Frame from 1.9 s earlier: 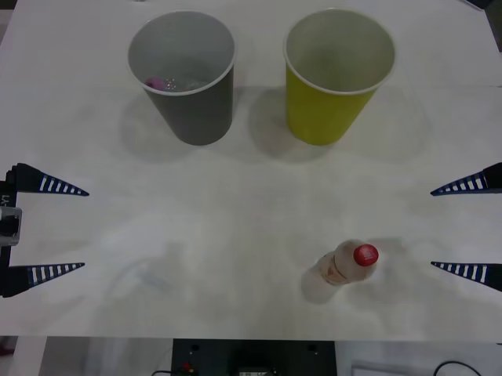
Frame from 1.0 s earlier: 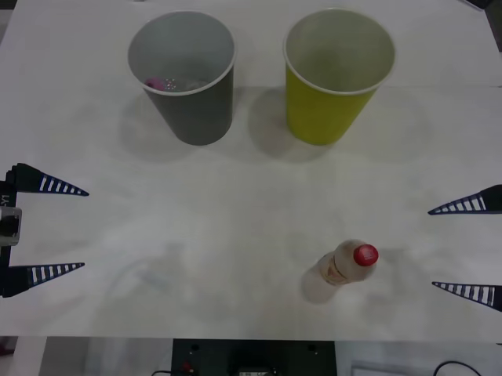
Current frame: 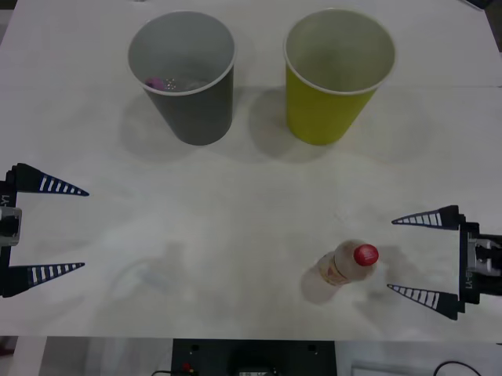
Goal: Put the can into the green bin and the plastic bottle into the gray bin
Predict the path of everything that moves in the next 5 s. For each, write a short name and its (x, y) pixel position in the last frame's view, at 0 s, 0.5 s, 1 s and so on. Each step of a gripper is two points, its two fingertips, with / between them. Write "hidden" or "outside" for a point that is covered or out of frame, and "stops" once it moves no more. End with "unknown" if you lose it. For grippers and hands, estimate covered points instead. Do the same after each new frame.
plastic bottle with red cap: (346, 264) (346, 264) (346, 264) (345, 262) (346, 259) (351, 254) (356, 243) (358, 228) (362, 207) (357, 158) (327, 102)
robot's right gripper: (392, 284)/(395, 225) (370, 283)/(378, 228) (356, 285)/(363, 230) (334, 281)/(342, 227) (331, 271)/(335, 240) (333, 260)/(334, 250) (340, 252)/(341, 242) (344, 237)/(345, 227) (347, 218)/(350, 209) (339, 171)/(344, 163) (310, 120)/(315, 111)

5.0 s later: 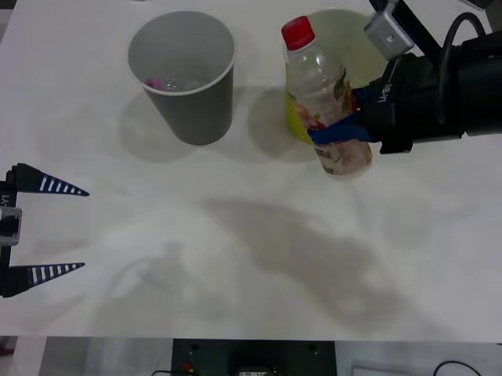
plastic bottle with red cap: (327, 102) (289, 51) (250, 34) (210, 25) (171, 17) (179, 39) (191, 52) (196, 52) stops
robot's right gripper: (310, 120)/(315, 111) (277, 65)/(282, 57) (226, 28)/(232, 21) (170, 6)/outside (148, 7)/(155, 1) (129, 17)/outside (156, 12)/outside (227, 40)/outside (303, 107)/(322, 46) (368, 172)/(372, 104) (410, 218)/(408, 151)

